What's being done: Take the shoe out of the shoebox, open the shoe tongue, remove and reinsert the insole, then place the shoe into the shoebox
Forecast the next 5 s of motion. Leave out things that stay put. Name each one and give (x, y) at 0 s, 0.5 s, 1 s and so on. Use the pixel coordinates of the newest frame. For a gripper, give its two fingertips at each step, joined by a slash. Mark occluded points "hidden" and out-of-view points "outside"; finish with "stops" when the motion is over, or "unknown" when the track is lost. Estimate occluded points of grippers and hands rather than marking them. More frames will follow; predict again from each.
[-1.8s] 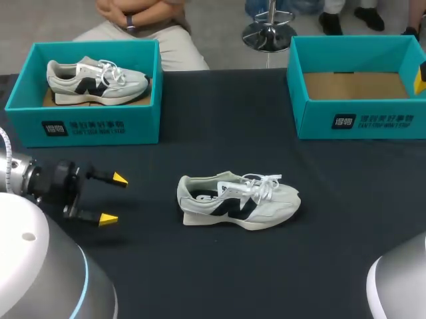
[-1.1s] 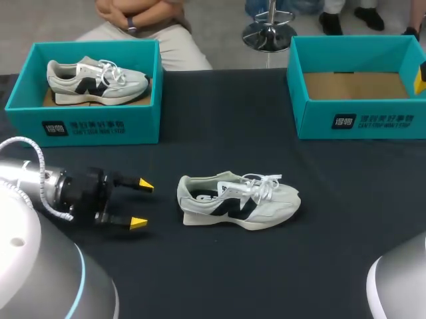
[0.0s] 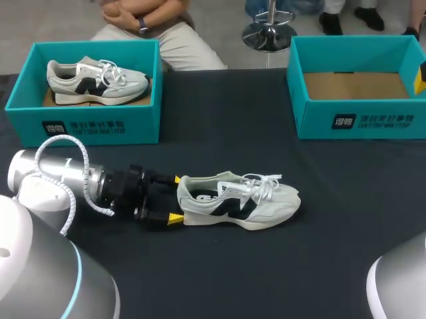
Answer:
robot's left gripper: (186, 189)/(183, 218) (193, 191)/(190, 219) stops
robot's right gripper: (417, 92)/outside (417, 92)/outside (417, 92)/outside (417, 92)/outside (417, 92)/outside (388, 106)/outside (316, 145)/(363, 150) (272, 163)/(316, 166) (261, 162)/(304, 163) (247, 168)/(289, 167) (225, 185)/(264, 181)

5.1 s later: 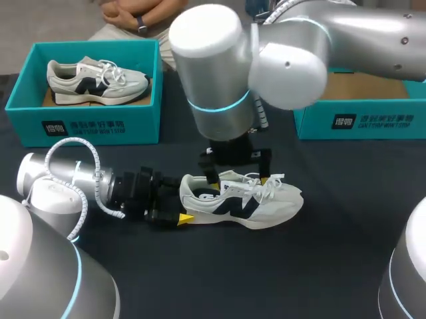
robot's right gripper: (222, 188)/(260, 183) (211, 188)/(247, 183) (209, 189)/(246, 182) (210, 187)/(245, 178) (215, 197)/(248, 188) (226, 197)/(247, 193) (244, 188)/(245, 188) (259, 182)/(260, 182) (258, 173)/(267, 172) (245, 168)/(257, 166) (252, 165)/(253, 165)

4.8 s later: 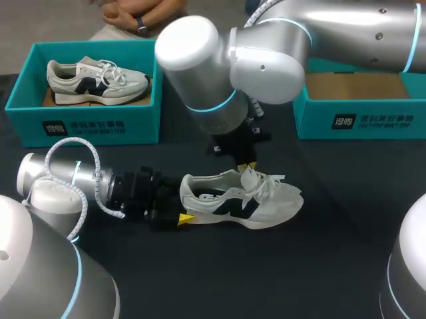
robot's right gripper: (249, 167)/(251, 167) (263, 163)/(264, 162) (283, 170)/(284, 170) (287, 174)/(288, 174) (265, 167)/(292, 164) (245, 160)/(278, 145) (229, 173)/(250, 146) (232, 179)/(234, 146) (228, 186)/(230, 155) (228, 178)/(229, 160) (216, 174)/(216, 174)

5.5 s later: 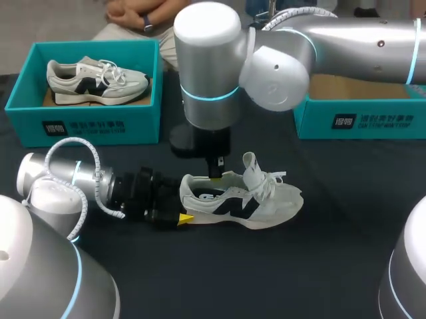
robot's right gripper: (215, 181)/(215, 181) (220, 182)/(220, 182) (224, 184)/(224, 184) (227, 188)/(227, 188) (226, 191)/(226, 190) (226, 196)/(225, 187) (222, 205)/(222, 197) (224, 202)/(224, 202) (224, 203)/(224, 203) (224, 197)/(224, 197) (227, 190)/(227, 190)

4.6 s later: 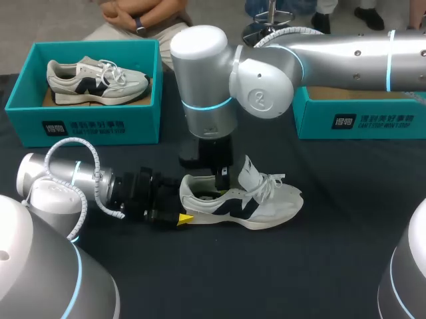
black insole with white logo: (242, 204) (242, 204) (242, 204) (242, 203) (242, 204) (242, 205) (242, 207) (243, 207) (243, 205) (243, 200) (240, 195)
robot's right gripper: (225, 194)/(225, 194) (227, 190)/(227, 190) (226, 190)/(226, 190) (225, 195)/(225, 186) (222, 206)/(222, 197) (223, 205)/(223, 204) (223, 205)/(223, 205) (224, 205)/(224, 205) (227, 196)/(227, 195) (232, 189)/(232, 189) (227, 177)/(227, 177)

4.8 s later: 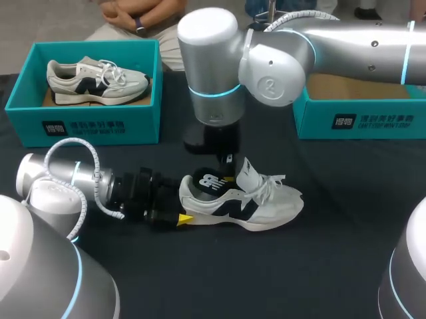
black insole with white logo: (242, 196) (237, 194) (233, 191) (228, 189) (228, 189) (226, 187) (224, 185) (221, 181) (217, 165) (212, 149) (208, 126)
robot's right gripper: (230, 181)/(231, 180) (219, 174)/(219, 174) (211, 174)/(211, 172) (212, 177)/(213, 167) (215, 178)/(215, 169) (212, 178)/(212, 176) (212, 176)/(212, 175) (209, 166)/(209, 166) (207, 163)/(207, 163) (204, 135)/(204, 135) (204, 99)/(204, 99)

